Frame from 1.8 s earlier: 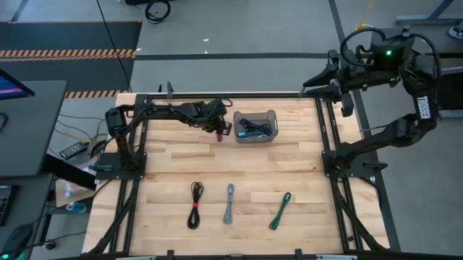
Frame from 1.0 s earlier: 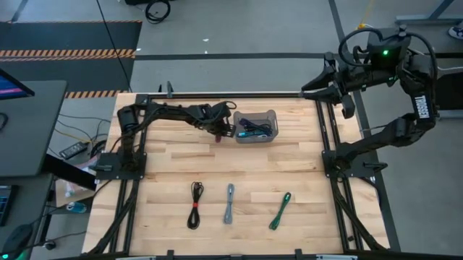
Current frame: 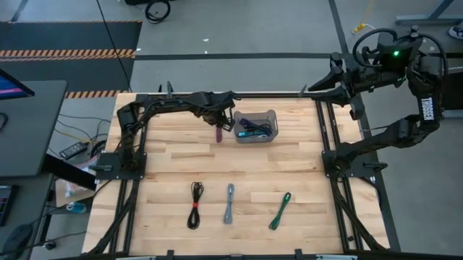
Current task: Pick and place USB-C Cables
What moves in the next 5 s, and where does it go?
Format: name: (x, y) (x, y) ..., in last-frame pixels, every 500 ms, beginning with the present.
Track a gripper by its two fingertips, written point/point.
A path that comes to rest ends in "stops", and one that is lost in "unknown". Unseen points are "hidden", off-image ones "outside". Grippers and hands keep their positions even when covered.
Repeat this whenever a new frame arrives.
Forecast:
maroon coiled cable: (219, 126) (219, 126) (219, 126) (220, 126) (223, 124) (217, 116) (213, 106) (218, 103) stops
robot's left gripper: (217, 122)/(221, 124) (223, 120)/(228, 121) (216, 123)/(221, 125) (217, 126)/(226, 128) (221, 130)/(227, 131) (213, 126)/(213, 126) (209, 108)/(210, 108) (215, 111)/(216, 112) stops
robot's right gripper: (312, 99)/(309, 91) (312, 99)/(309, 91) (311, 98)/(308, 90) (314, 104)/(310, 96) (322, 107)/(318, 99) (325, 107)/(321, 98) (306, 101)/(306, 101) (287, 130)/(287, 130) (273, 125)/(273, 125) (285, 103)/(285, 103) (288, 116)/(288, 116)

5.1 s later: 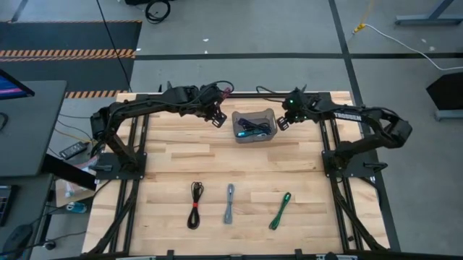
maroon coiled cable: (218, 101) (218, 101) (223, 102) (239, 110) (246, 120) (247, 125) (246, 128) stops
gray plastic bin: (255, 126) (250, 127) (245, 128) stops
robot's left gripper: (213, 110)/(214, 110) (213, 110)/(214, 110) (219, 109)/(219, 110) (234, 122)/(234, 123) (233, 126)/(233, 127) (240, 125)/(241, 126) (240, 124)/(243, 131) (234, 108)/(238, 115) (222, 81)/(229, 87) (216, 81)/(223, 88) (210, 83)/(217, 91)
robot's right gripper: (286, 116)/(286, 116) (270, 118)/(270, 118) (264, 110)/(264, 110) (277, 91)/(277, 91) (278, 96)/(278, 96) (277, 97)/(277, 97) (277, 97)/(277, 97) (276, 108)/(276, 107) (278, 131)/(278, 129) (275, 132)/(275, 127) (262, 136)/(260, 129)

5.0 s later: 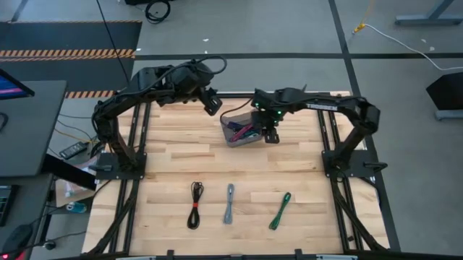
maroon coiled cable: (245, 130) (245, 130) (244, 132) (243, 138) (240, 141) (234, 138) (237, 149) stops
gray plastic bin: (245, 128) (245, 128) (244, 130) (244, 136) (242, 140) (237, 137) (239, 148) stops
robot's left gripper: (210, 83)/(217, 91) (208, 84)/(215, 92) (207, 85)/(214, 92) (207, 85)/(214, 93) (207, 85)/(214, 93) (207, 85)/(214, 93) (207, 85)/(214, 93) (207, 85)/(214, 93) (205, 99)/(212, 106) (190, 153)/(199, 155) (190, 195)/(199, 194)
robot's right gripper: (262, 136)/(260, 129) (257, 141)/(256, 134) (253, 147)/(252, 140) (252, 148)/(252, 147) (247, 153)/(247, 152) (237, 149)/(237, 149) (244, 162)/(244, 161) (243, 161)/(243, 159) (256, 138)/(256, 133) (294, 113)/(295, 107) (295, 114)/(296, 108)

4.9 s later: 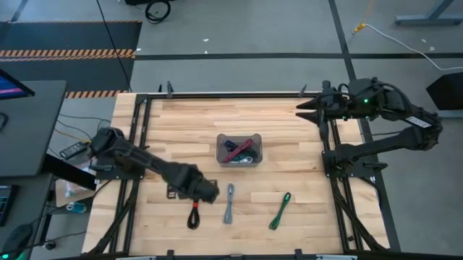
black cable with red tie: (195, 206) (195, 206) (195, 206) (195, 206) (196, 206) (197, 205) (199, 180) (208, 147) (227, 138) (241, 141) (242, 150)
robot's left gripper: (193, 194)/(203, 193) (193, 185)/(201, 185) (192, 195)/(200, 195) (188, 199)/(196, 199) (191, 201)/(199, 201) (195, 202)/(201, 203) (197, 186)/(199, 186) (220, 126)/(221, 127) (230, 130)/(230, 132) (246, 141)/(246, 143) (246, 152)/(246, 153)

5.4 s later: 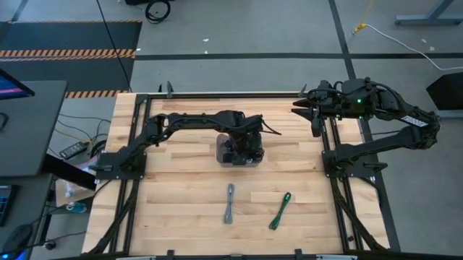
robot's left gripper: (248, 156)/(247, 157) (240, 151)/(240, 158) (241, 140)/(244, 145) (232, 114)/(236, 119) (205, 112)/(210, 118) (193, 114)/(197, 122) (199, 113)/(203, 120) (202, 113)/(207, 120) stops
robot's right gripper: (291, 110)/(293, 104) (292, 110)/(293, 104) (294, 112)/(296, 106) (307, 134)/(310, 130) (286, 178)/(288, 176) (285, 204)/(289, 203) (283, 207)/(287, 205) (283, 213)/(288, 210) (281, 210)/(290, 208) (273, 209)/(282, 210) (280, 209)/(281, 209)

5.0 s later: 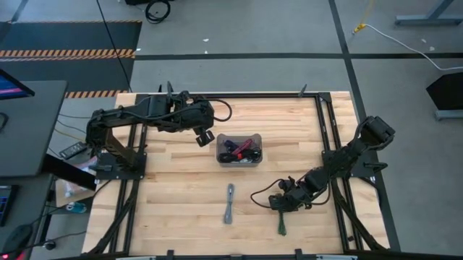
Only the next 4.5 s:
green coiled cable: (281, 214) (265, 207) (264, 169) (260, 141) (244, 139) (241, 143) (239, 147) stops
robot's left gripper: (204, 112)/(208, 120) (204, 112)/(208, 120) (202, 114)/(206, 122) (194, 114)/(198, 122) (194, 114)/(198, 121) (194, 114)/(199, 121) (194, 114)/(199, 121) (194, 115)/(199, 121) (194, 118)/(199, 124) (202, 145)/(208, 150)
robot's right gripper: (280, 209)/(281, 209) (264, 204)/(265, 204) (256, 160)/(256, 160) (258, 141)/(258, 140) (241, 142)/(240, 142) (240, 146)/(240, 146) (237, 144)/(237, 143) (239, 145)/(238, 139) (250, 132)/(250, 125) (283, 109)/(285, 102)

